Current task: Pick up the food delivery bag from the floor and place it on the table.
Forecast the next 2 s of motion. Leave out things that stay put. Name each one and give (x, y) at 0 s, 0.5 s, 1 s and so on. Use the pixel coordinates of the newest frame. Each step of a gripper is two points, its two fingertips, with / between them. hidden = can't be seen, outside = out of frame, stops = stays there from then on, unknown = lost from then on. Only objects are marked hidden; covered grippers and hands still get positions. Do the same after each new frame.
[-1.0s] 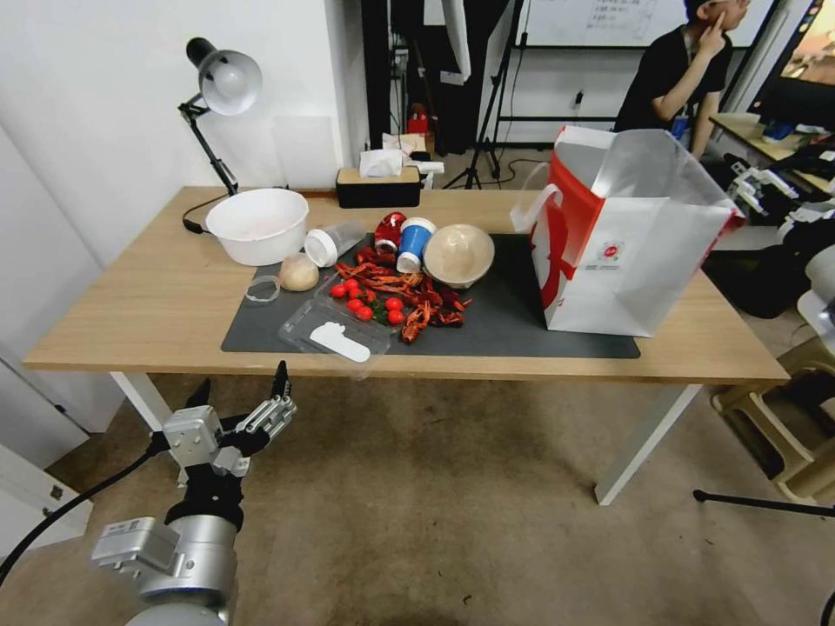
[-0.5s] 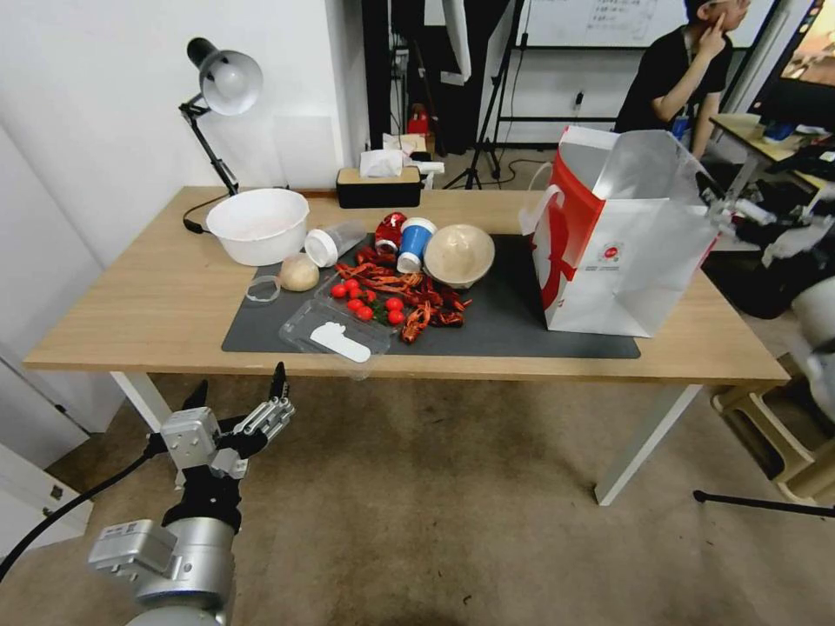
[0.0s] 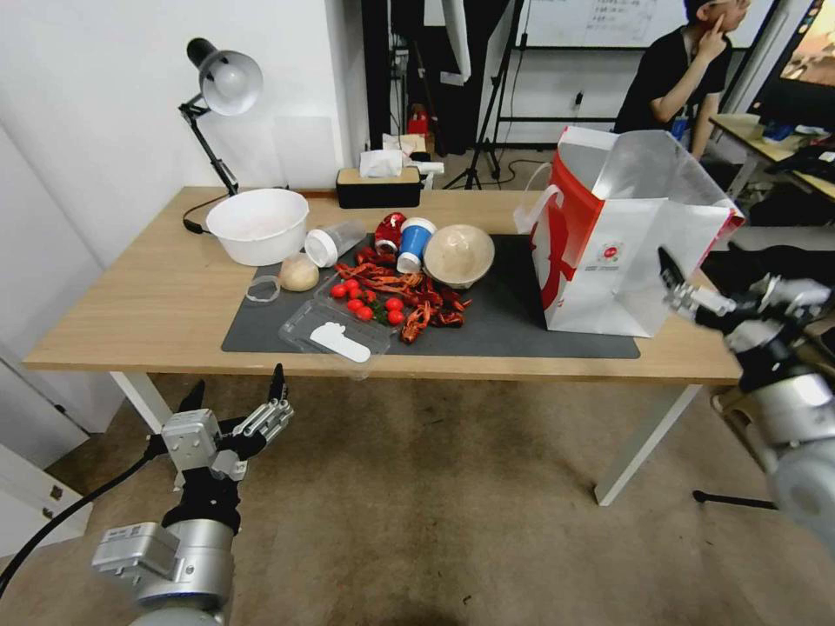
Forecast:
robot's left gripper: (208, 381)/(282, 365) (208, 382)/(282, 367) (211, 385)/(284, 370) (216, 398)/(287, 383) (216, 398)/(286, 383)
robot's right gripper: (740, 218)/(674, 225) (691, 345)/(627, 346) (677, 375)/(616, 375) (671, 377)/(611, 376) (670, 379)/(611, 378)

